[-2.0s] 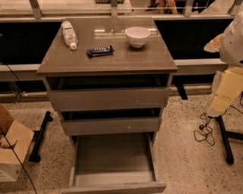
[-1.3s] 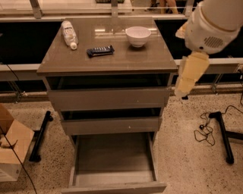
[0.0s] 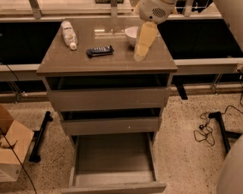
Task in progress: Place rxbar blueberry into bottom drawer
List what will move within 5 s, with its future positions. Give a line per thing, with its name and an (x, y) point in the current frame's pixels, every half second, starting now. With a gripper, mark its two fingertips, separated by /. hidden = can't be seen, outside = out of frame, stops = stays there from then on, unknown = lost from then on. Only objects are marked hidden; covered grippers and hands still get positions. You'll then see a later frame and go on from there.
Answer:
dark blue RXBAR blueberry bar: (100, 52) (100, 52) (100, 52) (100, 52) (100, 52) (100, 52) (100, 52) (99, 53) (97, 54) (97, 56) (97, 56)
robot gripper with yellow fingers: (138, 59)/(133, 11) (131, 60)/(129, 16) (123, 62)/(123, 23) (115, 64)/(117, 30) (109, 67)/(112, 38) (104, 68)/(106, 40) (100, 68)/(103, 41) (99, 68)/(100, 44) (97, 67)/(98, 48) (97, 61)/(96, 51) (97, 59)/(96, 52)

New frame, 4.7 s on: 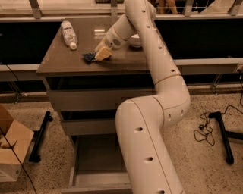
dark blue RXBAR blueberry bar: (96, 56) (97, 56) (102, 46) (108, 19) (110, 3) (106, 5) (101, 14) (96, 25) (90, 36) (98, 38) (106, 39)
robot gripper with yellow fingers: (97, 59)/(96, 52) (97, 58)/(96, 52) (102, 44)/(101, 41) (109, 17)/(107, 14) (112, 2)/(109, 0) (107, 5)/(104, 1) (102, 13)/(100, 8) (96, 23)/(94, 18) (90, 33)/(88, 29) (98, 34)/(96, 30) (107, 36)/(104, 31)

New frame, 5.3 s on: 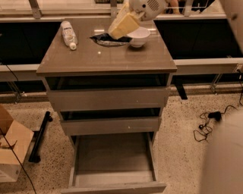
dark blue RXBAR blueberry bar: (111, 40) (117, 46) (117, 54) (113, 66) (112, 84) (110, 102) (110, 115) (108, 118) (107, 122) (106, 127) (108, 135)
robot gripper with yellow fingers: (112, 36)/(110, 32) (119, 43)/(116, 38) (118, 51)/(116, 46) (115, 63)/(112, 58) (114, 82)/(111, 77) (112, 100)/(110, 96) (112, 114)/(111, 111) (110, 117)/(109, 114) (109, 121)/(107, 118) (108, 126)/(107, 123) (110, 135)/(109, 132)

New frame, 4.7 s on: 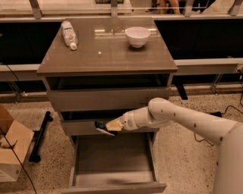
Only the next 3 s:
dark blue RXBAR blueberry bar: (106, 129) (109, 139) (112, 147) (114, 155) (115, 167) (116, 171) (117, 171)
robot gripper with yellow fingers: (108, 128)/(107, 125) (111, 138)/(110, 135) (114, 146)/(113, 143) (116, 155)/(115, 152) (117, 166)/(116, 164) (118, 170)/(117, 168) (119, 171)/(118, 168)

